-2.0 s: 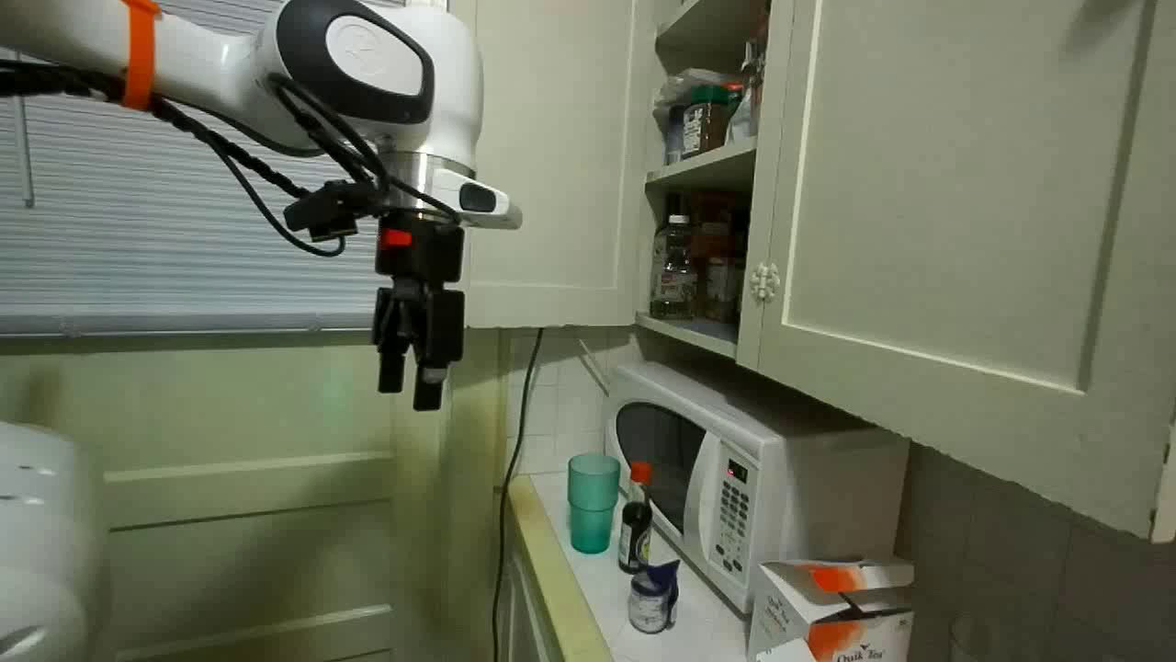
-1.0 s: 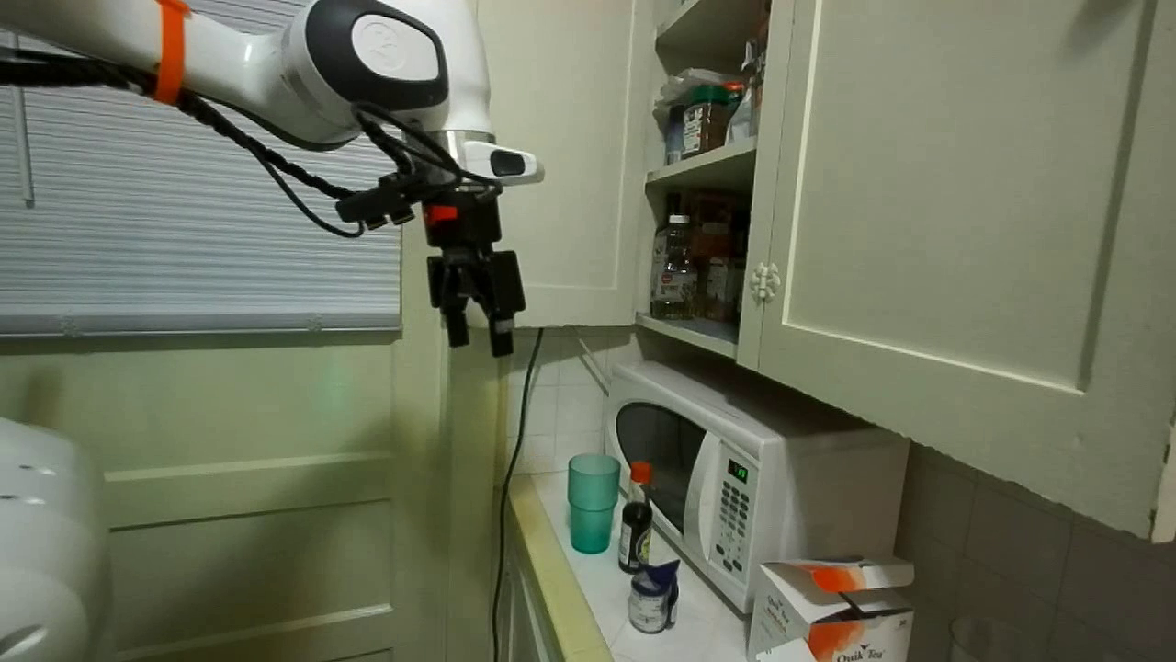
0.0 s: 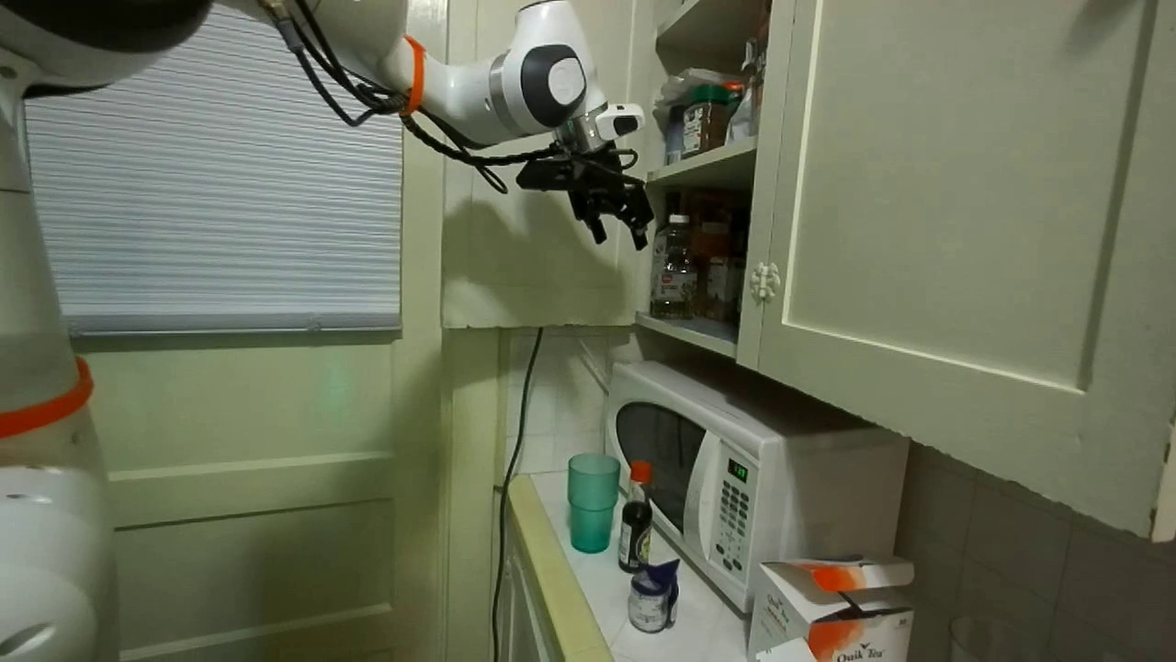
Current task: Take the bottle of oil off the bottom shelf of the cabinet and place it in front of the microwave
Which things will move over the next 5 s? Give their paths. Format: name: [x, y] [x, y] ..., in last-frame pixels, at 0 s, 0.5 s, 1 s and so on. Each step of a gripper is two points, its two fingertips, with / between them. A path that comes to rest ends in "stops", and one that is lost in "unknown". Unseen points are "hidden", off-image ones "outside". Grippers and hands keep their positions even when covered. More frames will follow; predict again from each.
gripper: [644, 249]/[606, 244] [656, 241]/[620, 235] [660, 244]/[625, 237] [673, 246]/[641, 236] [679, 249]/[650, 238] [693, 250]/[668, 238] [695, 255]/[676, 247] [699, 250]/[675, 241] [700, 246]/[680, 242] [698, 246]/[681, 243] [677, 235]/[661, 233]

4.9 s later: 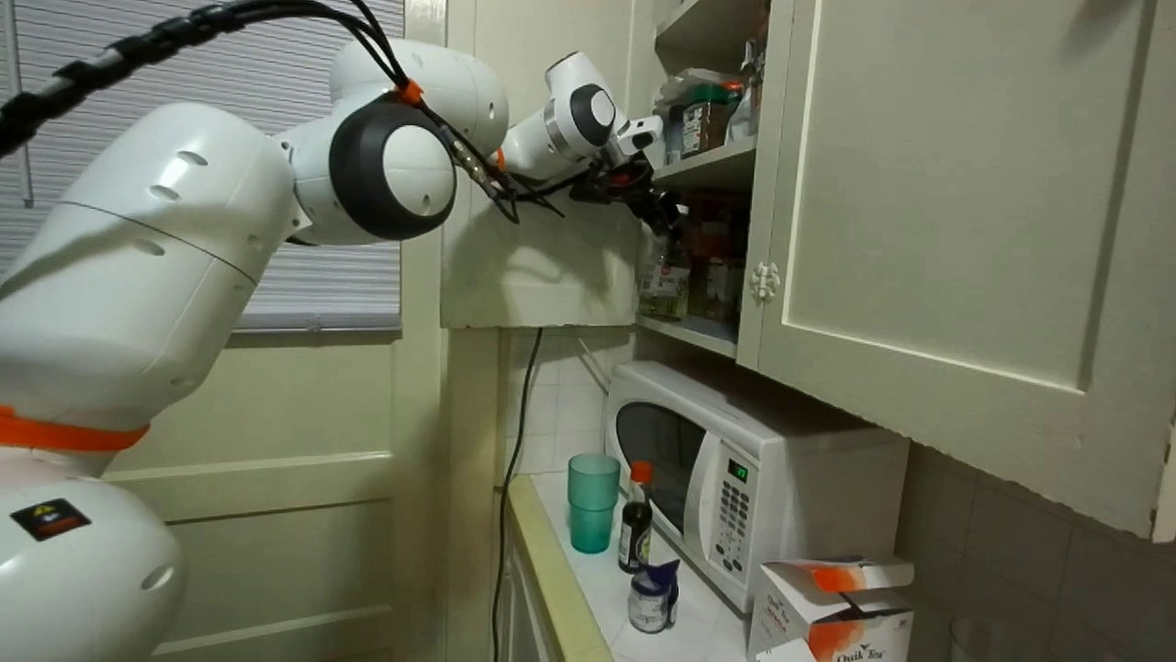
clear plastic bottle of oil: [665, 265] [642, 256] [617, 274] [596, 318] [587, 350] [584, 368] [585, 374] [588, 386] [591, 398] [592, 403] [581, 414]
gripper: [680, 237]/[665, 235] [654, 223]/[639, 221] [626, 244]/[618, 239] [601, 291]/[598, 281] [583, 340]/[577, 327] [589, 343]/[581, 331] [591, 343]/[579, 333] [599, 353]/[584, 342] [598, 374]/[581, 363] [602, 381]/[585, 370] [592, 390]/[574, 379]

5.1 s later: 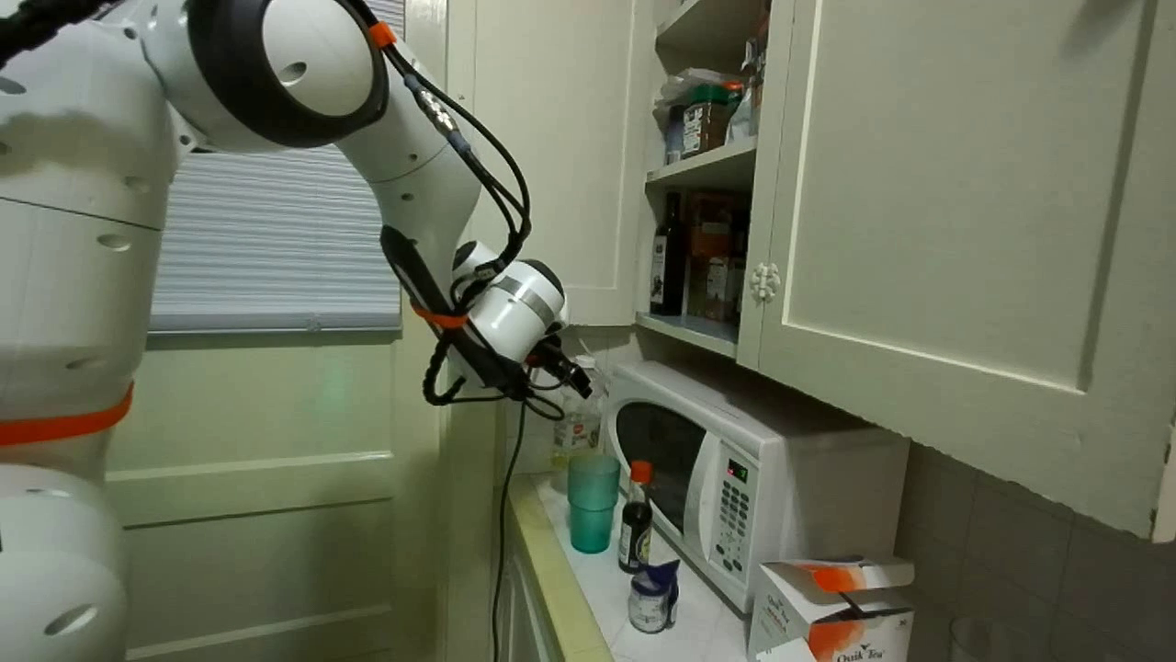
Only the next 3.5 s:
clear plastic bottle of oil: [577, 417] [573, 439] [564, 452] stops
gripper: [588, 394]/[570, 384] [581, 404]/[562, 396] [572, 424]/[553, 417] [579, 423]/[552, 412] [567, 422]/[539, 406] [549, 439]/[523, 420] [496, 476]/[469, 455] [453, 526]/[416, 510]

